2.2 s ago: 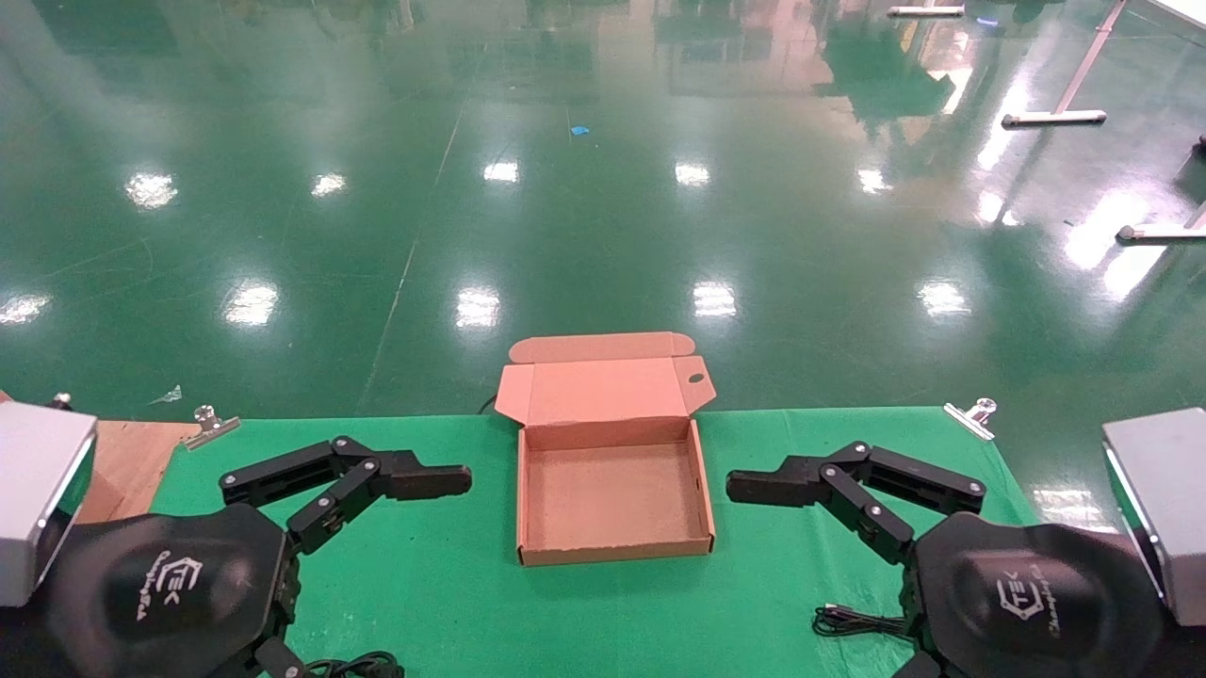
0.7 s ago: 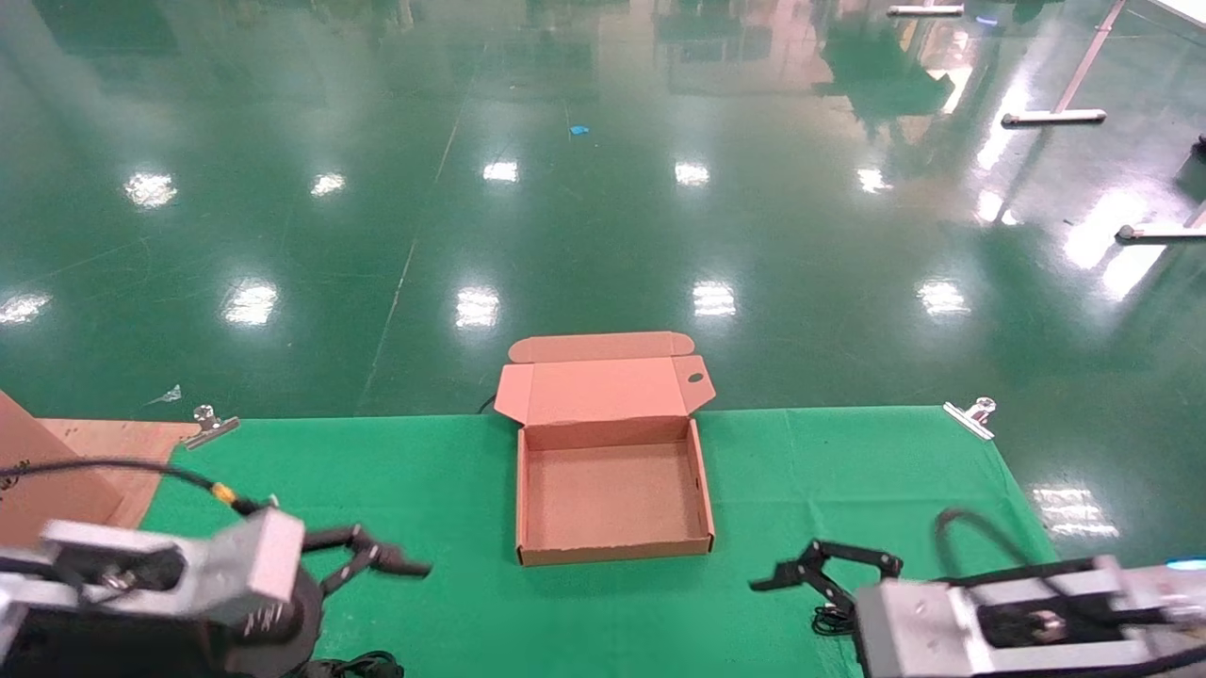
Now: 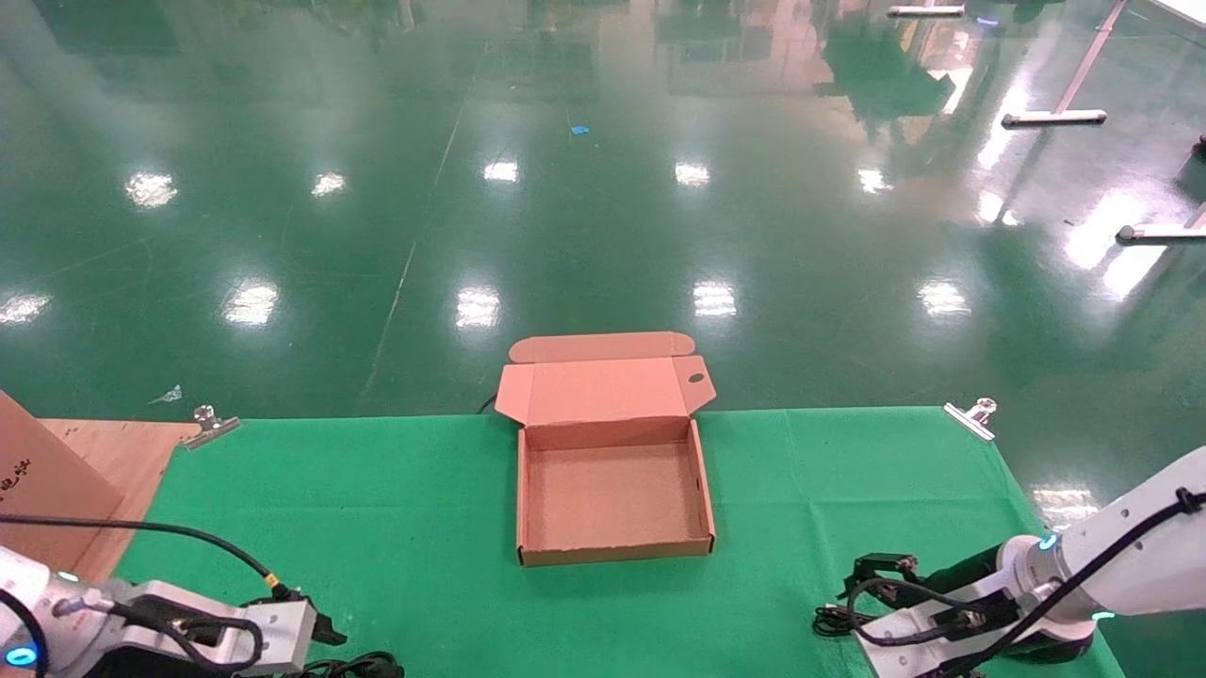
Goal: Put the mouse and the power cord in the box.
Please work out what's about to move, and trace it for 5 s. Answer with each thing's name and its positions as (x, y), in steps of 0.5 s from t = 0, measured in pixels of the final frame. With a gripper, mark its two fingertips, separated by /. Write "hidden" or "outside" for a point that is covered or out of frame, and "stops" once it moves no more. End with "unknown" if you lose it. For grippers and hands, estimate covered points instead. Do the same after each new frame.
black wired mouse: (1038, 637) (1038, 637) (1038, 637) (1036, 630) (1028, 616) (1019, 606) stops
robot's left gripper: outside/(343, 642) outside/(320, 612) outside/(320, 617) outside/(319, 618) outside/(314, 617) outside/(311, 627) outside/(316, 657) outside/(309, 667) stops
robot's right gripper: outside/(847, 621) outside/(863, 616) outside/(866, 605) (911, 647)/(868, 578) (910, 635)/(871, 567) (906, 639)/(873, 582) (897, 637)/(880, 608) (888, 629)/(884, 621) (889, 622)/(887, 618) (893, 618)/(889, 609) (902, 638)/(886, 606)

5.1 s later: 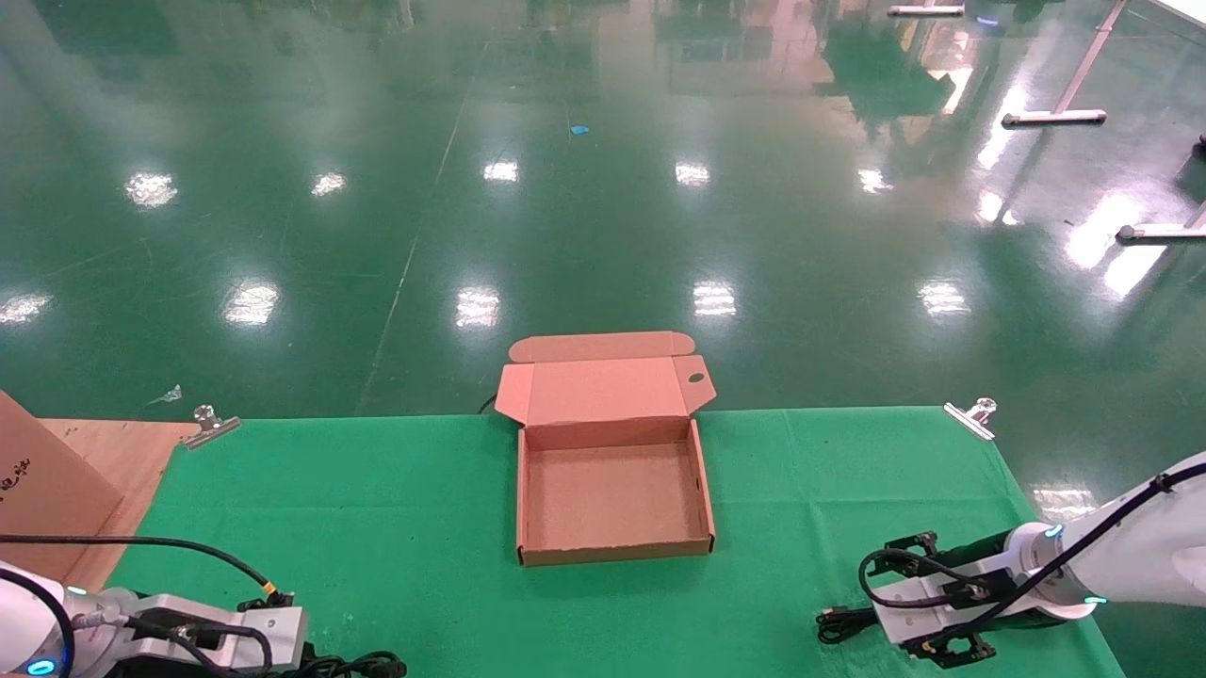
black wired mouse: (1019, 606) (1019, 606) (1019, 606) (1017, 605) (1014, 605) (896, 532) (777, 460) (742, 419) (797, 422) (769, 446) (699, 480)
bundled black power cord: (330, 670) (332, 674) (334, 669) (333, 667) (332, 665) (418, 576) (504, 488) (579, 427) (614, 412) (626, 437) (643, 479)
robot's left gripper: outside/(314, 673) outside/(315, 676) outside/(312, 675) outside (322, 674)/(327, 655) (402, 554)/(407, 535) (493, 399)/(497, 382) (559, 415)/(565, 401) (591, 412)/(595, 398) (592, 414)/(596, 392) (545, 395)/(545, 351)
robot's right gripper: (905, 645)/(885, 604) (915, 654)/(883, 592) (907, 646)/(882, 595) (895, 634)/(884, 612) (888, 600)/(885, 592) (831, 493)/(829, 486) (739, 392)/(737, 385) (758, 362)/(757, 356) (779, 378)/(778, 371) (768, 395)/(766, 388) (704, 421)/(702, 414)

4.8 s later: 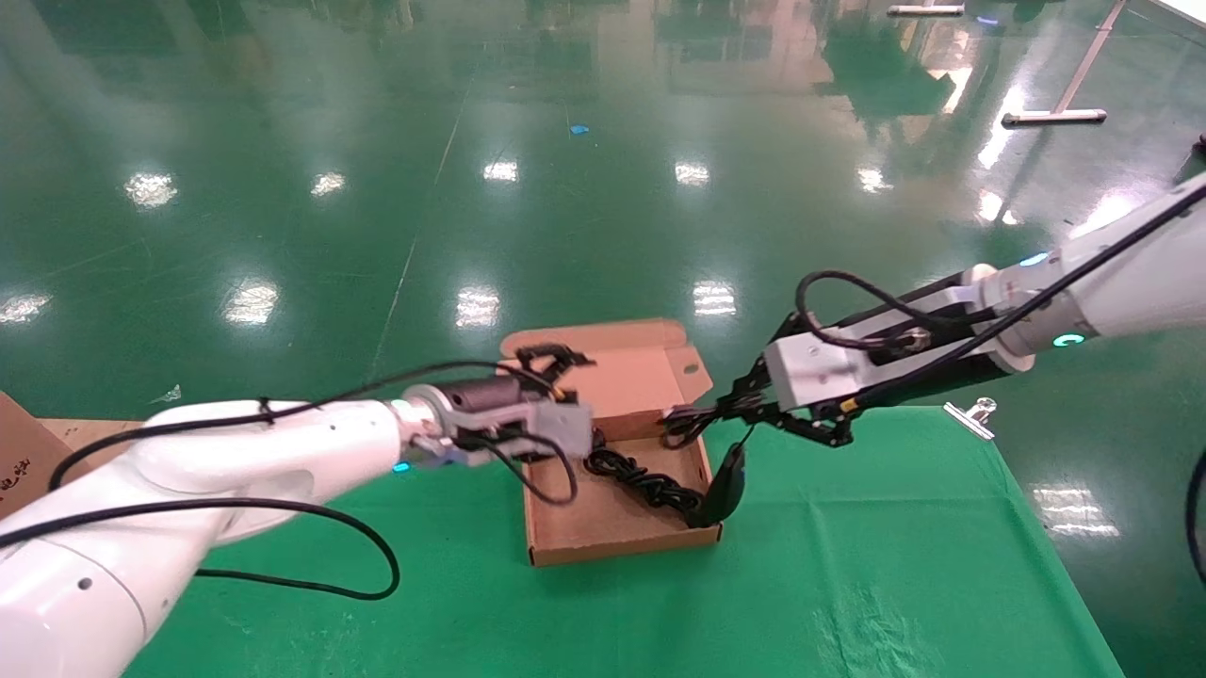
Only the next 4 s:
black wired mouse: (724, 486) (661, 471) (616, 488) (594, 495) stops
robot's left gripper: (576, 407)/(579, 373) (478, 378)/(471, 320) (412, 380)/(396, 306) (418, 380)/(401, 305) (449, 382)/(421, 302) (468, 402)/(435, 312) (472, 469)/(446, 358) (462, 628)/(458, 468) outside/(461, 506)
robot's right gripper: (735, 416)/(733, 409) (657, 418)/(655, 412) (609, 431)/(607, 425) (611, 438)/(606, 421) (605, 469)/(603, 420) (620, 500)/(633, 416) (660, 546)/(680, 437) (733, 675)/(735, 514) outside/(756, 561)

